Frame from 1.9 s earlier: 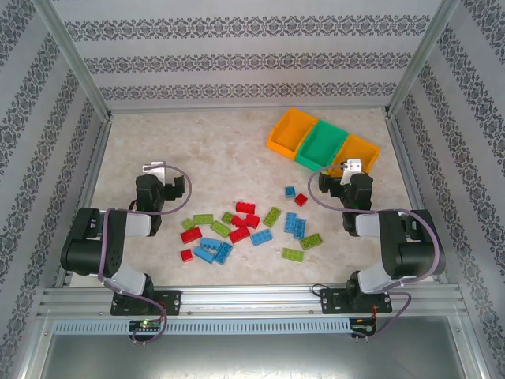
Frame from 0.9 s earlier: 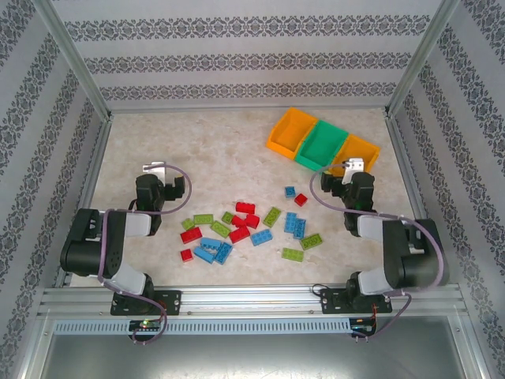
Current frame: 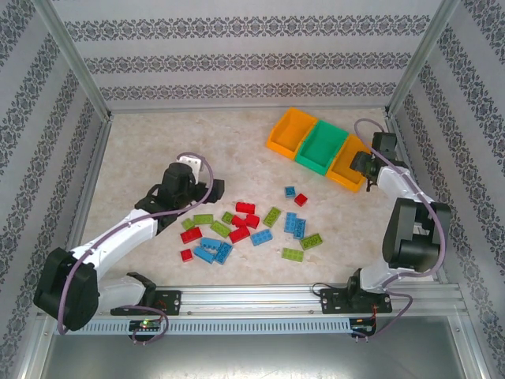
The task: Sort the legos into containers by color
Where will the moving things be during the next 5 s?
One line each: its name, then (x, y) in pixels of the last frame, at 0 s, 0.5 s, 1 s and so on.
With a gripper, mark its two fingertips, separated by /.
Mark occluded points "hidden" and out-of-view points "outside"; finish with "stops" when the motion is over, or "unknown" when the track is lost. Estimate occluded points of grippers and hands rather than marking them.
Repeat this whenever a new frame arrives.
orange and green three-bin tray: (323, 148) (318, 148) (275, 160) (260, 162) (254, 163) stops
robot's left gripper: (193, 177)/(219, 182) (175, 191)/(203, 191) (174, 192)/(202, 191) (175, 195)/(203, 195) (177, 194)/(205, 194) (186, 199)/(213, 201) (187, 198)/(214, 201) (188, 198)/(214, 201) (188, 198)/(214, 201) (188, 198)/(214, 201) (184, 198)/(211, 200)
robot's right gripper: (359, 163)/(377, 172) (356, 171)/(360, 172) (320, 170)/(324, 170) (300, 162)/(311, 161) (301, 171)/(325, 170) (296, 232)/(322, 231) (299, 242)/(325, 239) (300, 243)/(323, 240) (303, 241)/(322, 239) (304, 223)/(321, 223) (288, 163)/(304, 164)

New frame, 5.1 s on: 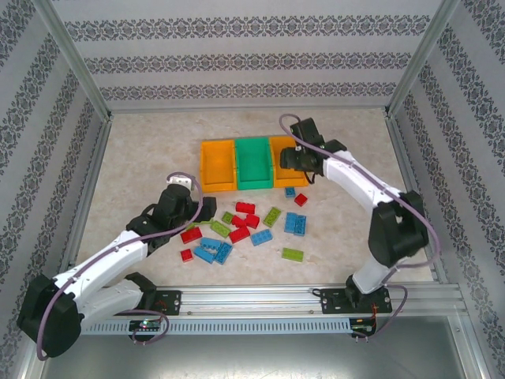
robot's left gripper: (183, 198)/(211, 200) (173, 207)/(201, 207) (173, 217)/(201, 215) (183, 215)/(210, 214) (187, 214)/(212, 214) (192, 214)/(215, 214) (193, 215)/(214, 216) (193, 217)/(213, 218) (195, 217)/(212, 217) (196, 215)/(212, 216) (240, 188)/(256, 190)
robot's right gripper: (287, 161)/(304, 162) (281, 156)/(297, 157) (276, 154)/(300, 155) (274, 159)/(300, 160) (289, 168)/(315, 170) (291, 169)/(317, 171) (293, 170)/(319, 173) (302, 170)/(328, 175) (304, 173)/(330, 178) (307, 170)/(333, 176) (312, 187)/(337, 195)

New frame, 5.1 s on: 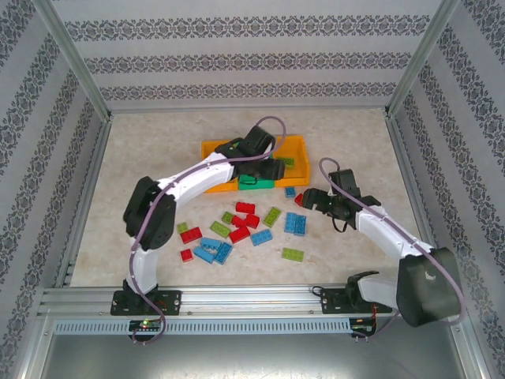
long green lego brick: (293, 254) (293, 254) (293, 254) (293, 254) (293, 254) (293, 253) (292, 222) (291, 190) (290, 161) (290, 165) (290, 167)
robot's left gripper: (263, 170)/(279, 172) (286, 154)/(302, 156) (277, 153)/(302, 155) (256, 152)/(283, 156) (232, 160)/(260, 165) (206, 168)/(235, 172) (180, 187)/(210, 189) (171, 214)/(200, 214) (171, 223)/(199, 221) (168, 234)/(192, 228) (175, 233)/(188, 229)
robot's right gripper: (308, 200)/(332, 208) (302, 215)/(327, 223) (289, 236)/(315, 241) (283, 250)/(309, 255) (286, 253)/(307, 256) (289, 248)/(307, 250) (293, 187)/(311, 190) (288, 159)/(306, 160) (282, 157)/(304, 158) (285, 160)/(308, 161) (288, 162)/(312, 163)

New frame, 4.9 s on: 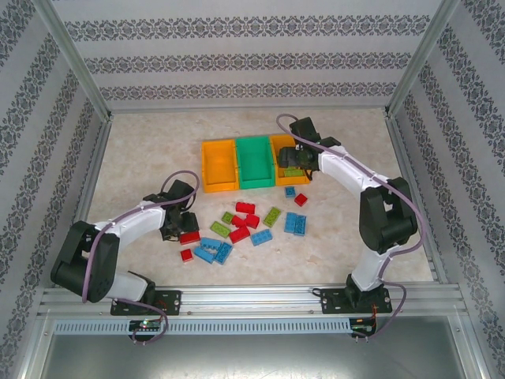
orange and green three-bin tray: (255, 163) (255, 163) (255, 163) (255, 163) (254, 162) (251, 160) (241, 158) (236, 156) stops
long green lego brick: hidden (285, 157) (285, 157) (285, 157) hidden hidden hidden hidden hidden (268, 153) (268, 153)
long green lego brick: (294, 172) (294, 172) (294, 172) (294, 172) hidden (289, 171) (280, 170) (276, 170) stops
long green lego brick: (290, 166) (290, 169) (290, 170) (290, 170) hidden hidden hidden hidden hidden (272, 167) (272, 167)
robot's left gripper: (174, 233)/(192, 228) (176, 232)/(185, 229) (198, 214)/(206, 213) (261, 199)/(268, 199) (296, 167)/(304, 167) (287, 165)/(302, 165) (276, 164)/(301, 163) (271, 167)/(296, 164) (278, 156)/(302, 152) (279, 151)/(304, 147) (233, 143)/(259, 138)
robot's right gripper: (287, 160)/(310, 161) (296, 173)/(320, 174) (307, 188)/(331, 191) (310, 196)/(335, 201) (313, 203)/(338, 209) (303, 206)/(326, 209) (294, 196)/(316, 195) (294, 198)/(314, 193) (293, 198)/(313, 191) (290, 200)/(309, 194) (292, 207)/(309, 197)

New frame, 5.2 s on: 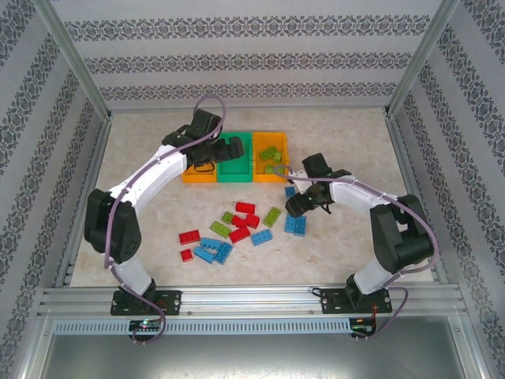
robot's left gripper: (212, 157)/(238, 151) (193, 171)/(220, 166) (187, 180)/(214, 175) (183, 186)/(210, 181) (180, 190)/(207, 185) (179, 195)/(206, 191) (174, 201)/(202, 198) (172, 215)/(200, 212) (172, 236)/(199, 228) (177, 240)/(203, 233) (178, 241)/(198, 236)
robot's right gripper: (292, 210)/(308, 200) (294, 206)/(309, 197) (297, 204)/(309, 197) (298, 204)/(305, 200) (288, 202)/(294, 198) (244, 185)/(250, 182) (236, 165)/(244, 165) (238, 162)/(250, 162) (245, 167)/(258, 166) (254, 174)/(268, 172) (267, 168)/(282, 167)

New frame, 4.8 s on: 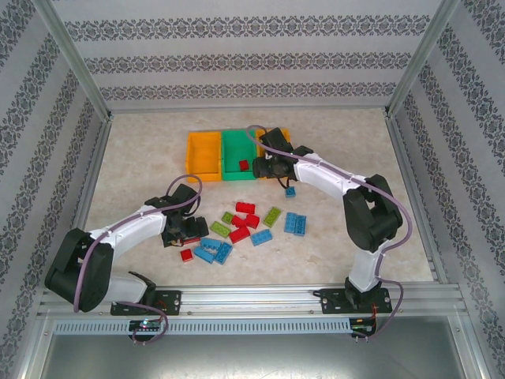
long red lego brick: (189, 237) (189, 236) hidden hidden hidden hidden (240, 153) hidden hidden hidden hidden
small blue lego brick: (290, 192) (290, 192) (290, 192) (290, 192) (290, 192) hidden hidden hidden (204, 161) (199, 168) (199, 168)
robot's left gripper: (177, 240)/(202, 234) (179, 240)/(197, 236) (187, 213)/(204, 210) (218, 155)/(234, 154) (227, 151)/(247, 151) (220, 154)/(247, 153) (196, 169)/(223, 165) (172, 194)/(200, 190) (165, 209)/(193, 205) (164, 225)/(191, 217) (164, 250)/(190, 238)
robot's right gripper: (259, 169)/(273, 168) (279, 169)/(293, 169) (299, 186)/(315, 187) (295, 209)/(312, 210) (284, 199)/(304, 198) (284, 192)/(299, 191) (285, 194)/(293, 193) (224, 158)/(231, 157) (205, 158)/(212, 158) (198, 155)/(212, 156) (203, 158)/(219, 160)

